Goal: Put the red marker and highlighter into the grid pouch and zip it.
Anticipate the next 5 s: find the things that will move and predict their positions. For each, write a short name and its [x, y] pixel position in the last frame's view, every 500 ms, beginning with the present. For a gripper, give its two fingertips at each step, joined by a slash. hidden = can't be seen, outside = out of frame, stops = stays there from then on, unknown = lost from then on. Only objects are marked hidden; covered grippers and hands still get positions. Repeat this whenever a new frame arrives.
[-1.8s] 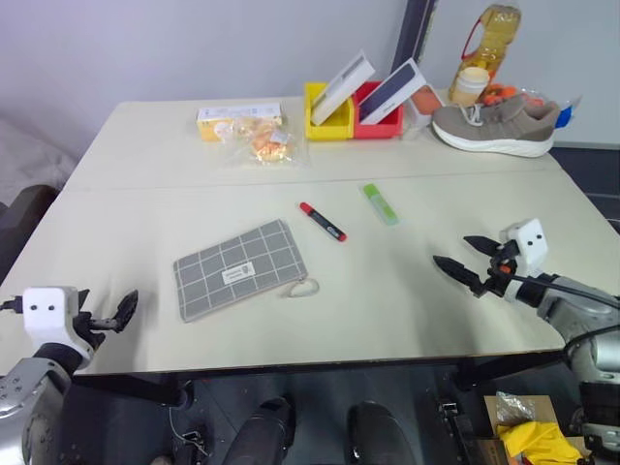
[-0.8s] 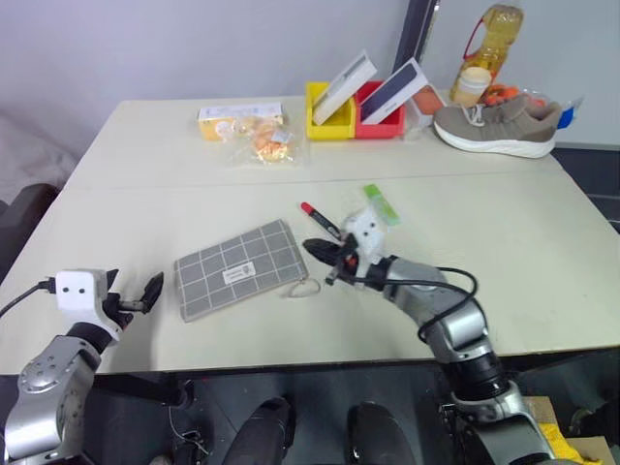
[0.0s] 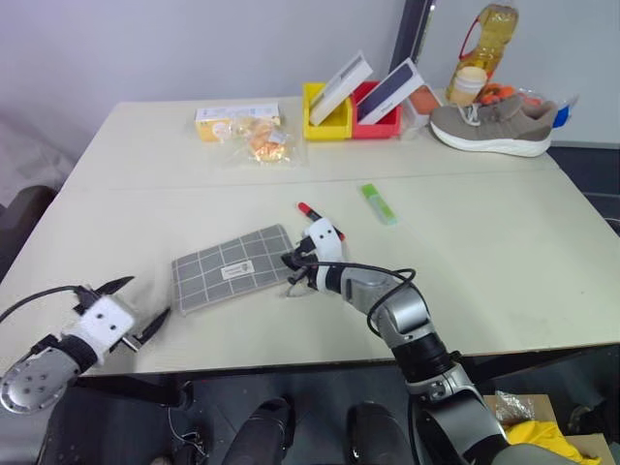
gray grid pouch: [235, 268] [235, 267] [239, 265] [246, 257] [255, 249] [265, 245] [276, 242] [275, 235] [265, 217] [255, 209] [248, 216]
left gripper: [135, 277]/[170, 307] [187, 265]/[201, 302] [220, 270]/[218, 293] [228, 268]/[228, 277] [233, 260]/[237, 266] [241, 256]/[245, 262] [254, 254]/[259, 260] [250, 252]/[256, 258] [238, 236]/[244, 242] [227, 229]/[232, 235] [222, 232]/[228, 238]
right gripper: [280, 257]/[285, 254] [280, 256]/[285, 253] [283, 255]/[288, 252] [298, 241]/[316, 227] [310, 230]/[328, 215] [308, 232]/[312, 228] [261, 258]/[264, 255] [240, 266]/[244, 263] [263, 255]/[273, 239] [293, 245]/[306, 224] [321, 235]/[329, 226]

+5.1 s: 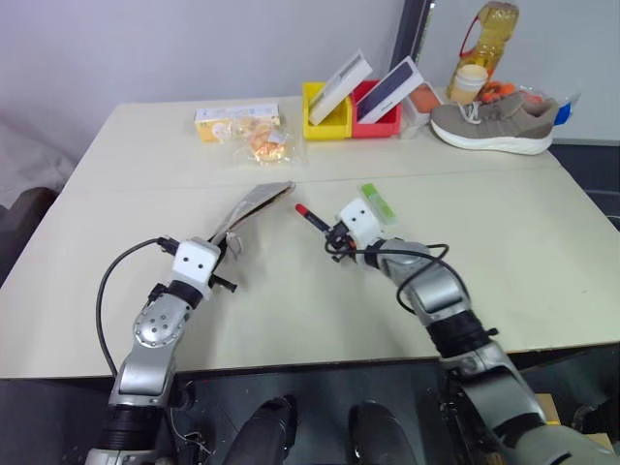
gray grid pouch: [249, 216] [260, 215] [265, 221] [266, 221] [267, 222] [277, 232] [295, 239] [273, 215] [272, 214] [274, 214] [282, 216]
red-capped black marker: [319, 223] [323, 227] [326, 217] [326, 222] [326, 225] [326, 235] [313, 239] [290, 208] [288, 207] [290, 208] [298, 212]
green highlighter: [376, 203] [376, 203] [376, 203] [376, 203] [376, 203] [376, 203] [376, 203] [376, 203] [373, 201] [354, 209] [335, 222]
left gripper: [223, 232]/[229, 238] [234, 231]/[239, 236] [240, 236]/[245, 242] [240, 237]/[245, 243] [241, 238]/[246, 244] [249, 246]/[254, 253] [268, 250]/[272, 257] [248, 230]/[254, 235] [247, 228]/[253, 234] [249, 228]/[255, 233] [254, 230]/[260, 236]
right gripper: [324, 233]/[329, 228] [335, 238]/[341, 229] [338, 230]/[344, 219] [339, 234]/[344, 223] [340, 237]/[345, 226] [342, 244]/[345, 232] [318, 270]/[312, 231] [359, 217]/[387, 201] [370, 216]/[387, 203] [362, 225]/[372, 211] [348, 237]/[356, 221]

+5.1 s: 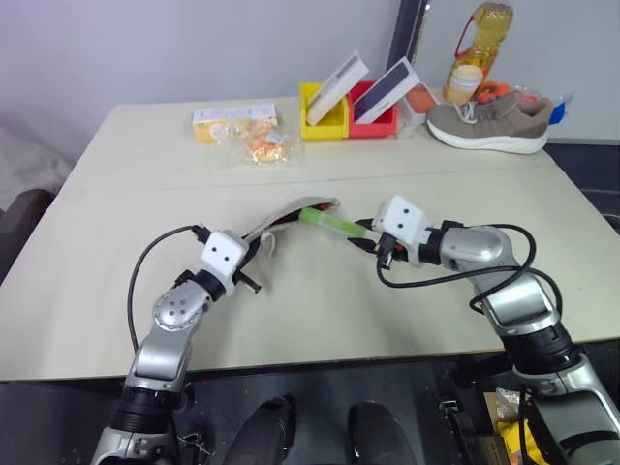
gray grid pouch: [284, 217] [300, 232] [310, 237] [313, 201] [331, 190] [330, 193] [325, 194] [338, 199] [333, 203] [318, 207] [304, 227]
red-capped black marker: [301, 213] [315, 228] [325, 232] [325, 193] [347, 178] [345, 181] [339, 182] [349, 191] [350, 194] hidden hidden
green highlighter: [334, 224] [328, 235] [327, 239] [319, 204] [341, 189] [338, 192] [331, 194] [341, 202] [342, 205] hidden hidden
left gripper: [256, 232]/[262, 237] [270, 244]/[275, 251] [280, 252]/[286, 260] [284, 217]/[290, 223] [304, 209]/[310, 215] [302, 211]/[308, 217] [297, 212]/[303, 217] [301, 217]/[307, 222] [298, 217]/[304, 221] [286, 215]/[292, 218] [248, 235]/[266, 242]
right gripper: [347, 238]/[355, 222] [339, 252]/[339, 228] [330, 268]/[318, 230] [336, 244]/[350, 195] [298, 237]/[325, 208] [308, 228]/[318, 219] [318, 225]/[339, 206] [312, 234]/[333, 215] [321, 232]/[337, 216] [376, 202]/[384, 195] [388, 232]/[403, 217]

